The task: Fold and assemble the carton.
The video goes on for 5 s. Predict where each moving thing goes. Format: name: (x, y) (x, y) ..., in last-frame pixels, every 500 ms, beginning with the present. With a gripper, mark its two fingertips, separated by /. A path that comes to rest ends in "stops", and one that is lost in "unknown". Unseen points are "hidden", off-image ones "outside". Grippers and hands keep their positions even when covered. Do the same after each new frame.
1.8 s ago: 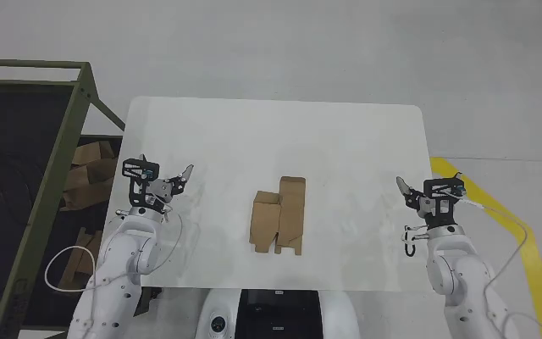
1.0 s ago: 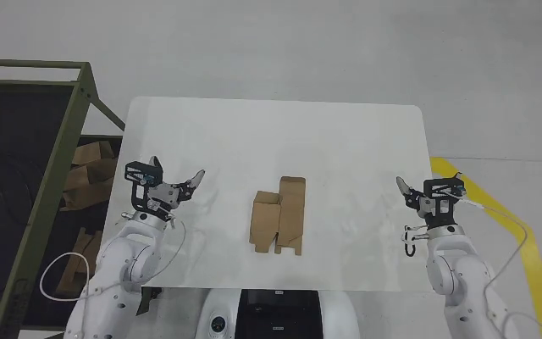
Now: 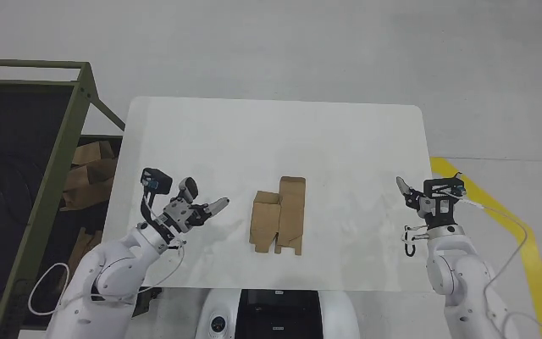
brown cardboard carton: (279, 216) (279, 216) (279, 216) (279, 216) (279, 216) (280, 216) (280, 216) (280, 217) (279, 213) (276, 205) (273, 196)
robot's left gripper: (194, 182)/(229, 202) (213, 200)/(233, 202) (213, 202)/(235, 199) (228, 204)/(250, 204) (244, 206)/(264, 207) (253, 206)/(266, 206) (256, 206)/(266, 205) (261, 206)/(264, 206) (263, 201)/(263, 201) (254, 195)/(254, 195) (248, 190)/(248, 190)
robot's right gripper: (394, 178)/(451, 173) (394, 178)/(451, 173) (394, 178)/(451, 173) (394, 178)/(451, 173) (394, 178)/(451, 173) (394, 178)/(451, 173) (394, 178)/(451, 173) (394, 178)/(451, 173) (394, 178)/(451, 173) (393, 177)/(450, 171) (383, 177)/(437, 168)

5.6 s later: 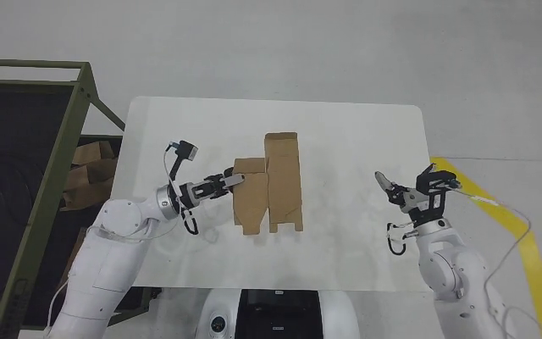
brown cardboard carton: (269, 185) (261, 171) (261, 164) (265, 155) (268, 156) (271, 157) (274, 158) (276, 160) (278, 160) stops
robot's left gripper: (244, 177)/(244, 177) (233, 164)/(233, 164) (232, 159)/(232, 159) (235, 150)/(235, 150) (235, 150)/(235, 150) (238, 149)/(237, 149) (244, 154)/(244, 154) (247, 157)/(247, 157) (249, 157)/(249, 157) (250, 156)/(250, 156) (243, 146)/(241, 150)
robot's right gripper: (373, 174)/(423, 164) (356, 167)/(397, 151) (355, 167)/(392, 152) (328, 191)/(340, 164) (331, 189)/(339, 162) (333, 184)/(323, 167) (317, 186)/(310, 166) (302, 179)/(299, 167) (299, 173)/(297, 168) stops

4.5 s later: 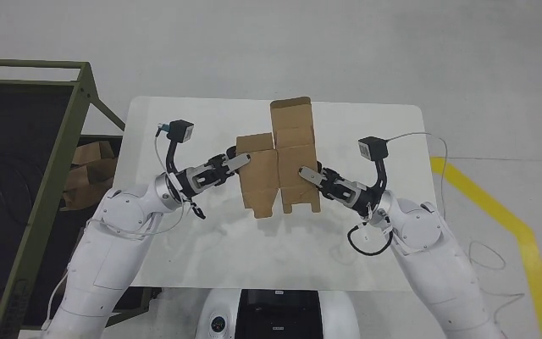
brown cardboard carton: (279, 159) (281, 159) (277, 169) (271, 181) (265, 187) (262, 191) (261, 192) (261, 192) (254, 182) (246, 169) (230, 150)
robot's left gripper: (250, 156)/(250, 156) (243, 146)/(241, 150) (225, 143)/(209, 147) (225, 148)/(209, 154) (231, 148)/(216, 151) (244, 150)/(234, 155) (252, 152)/(246, 155) (256, 153)/(252, 156) (255, 156)/(255, 156) (239, 141)/(239, 141) (205, 117)/(205, 117)
robot's right gripper: (299, 169)/(299, 169) (300, 169)/(300, 169) (298, 178)/(298, 177) (289, 191)/(289, 191) (286, 190)/(285, 190) (282, 194)/(282, 194) (281, 196)/(281, 196) (280, 196)/(280, 196) (280, 196)/(280, 196) (300, 190)/(292, 179) (328, 174)/(311, 165)

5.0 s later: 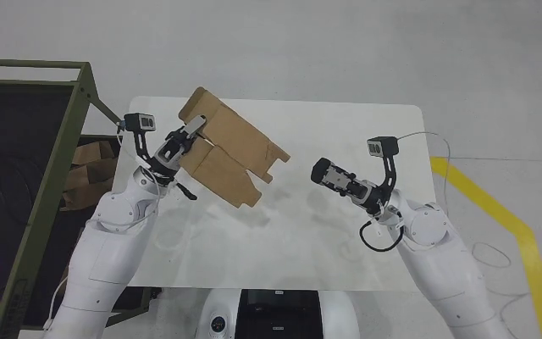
brown cardboard carton: (230, 150) (232, 141) (236, 131) (240, 126) (241, 126) (242, 127) (243, 129) (244, 130) (248, 132) (254, 131) (261, 130)
robot's left gripper: (205, 117)/(205, 117) (203, 113)/(203, 113) (208, 102)/(208, 101) (211, 97)/(211, 97) (213, 98)/(213, 98) (213, 100)/(213, 100) (214, 101)/(214, 100) (216, 102)/(216, 102) (219, 105)/(219, 105) (224, 112)/(224, 112) (227, 116)/(227, 116)
robot's right gripper: (328, 174)/(311, 165) (327, 176)/(311, 166) (316, 181)/(295, 172) (291, 171)/(281, 167) (278, 167)/(275, 167) (275, 169)/(273, 169) (271, 171)/(271, 171) (272, 171)/(272, 171) (279, 168)/(279, 168) (292, 159)/(292, 159) (303, 152)/(303, 152)

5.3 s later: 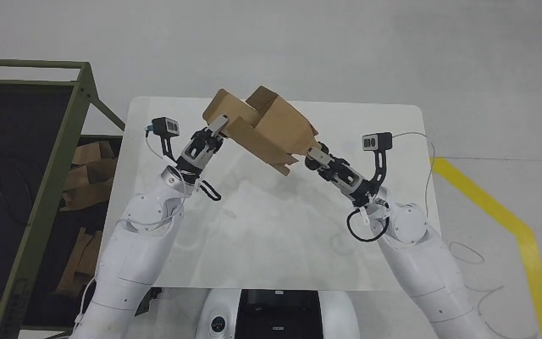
brown cardboard carton: (264, 129) (263, 130) (262, 133) (254, 137) (250, 134) (251, 134) (251, 135) (253, 137) stops
robot's right gripper: (309, 149)/(308, 149) (309, 151)/(309, 151) (309, 153)/(304, 153) (308, 156)/(300, 157) (307, 165)/(299, 167) (292, 170)/(287, 171) (293, 175)/(286, 174) (288, 178)/(281, 178) (279, 178)/(274, 177) (276, 172)/(273, 172) (277, 166)/(276, 166)

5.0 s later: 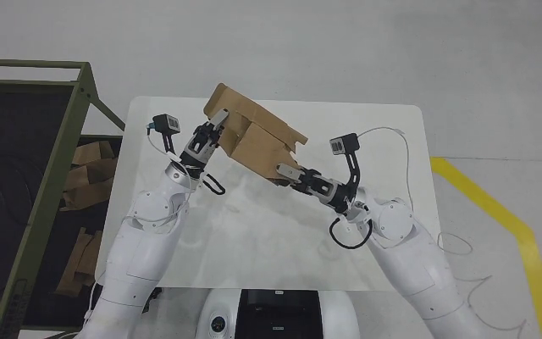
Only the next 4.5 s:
brown cardboard carton: (256, 136) (257, 137) (258, 137) (258, 137) (258, 137) (262, 137) (266, 137) (268, 138) (274, 141) (281, 144)
robot's left gripper: (227, 110)/(227, 110) (230, 113)/(229, 113) (228, 112)/(228, 112) (228, 112)/(228, 112) (230, 115)/(230, 115) (232, 120)/(232, 120) (234, 123)/(234, 123) (235, 123)/(234, 123) (236, 123)/(236, 123) (230, 127)/(214, 118)
robot's right gripper: (277, 166)/(276, 166) (282, 161)/(282, 161) (280, 167)/(277, 167) (278, 169)/(276, 169) (284, 164)/(284, 164) (297, 152)/(297, 153) (300, 150)/(299, 150) (302, 152)/(301, 152) (302, 154)/(302, 154) (307, 155)/(306, 155)

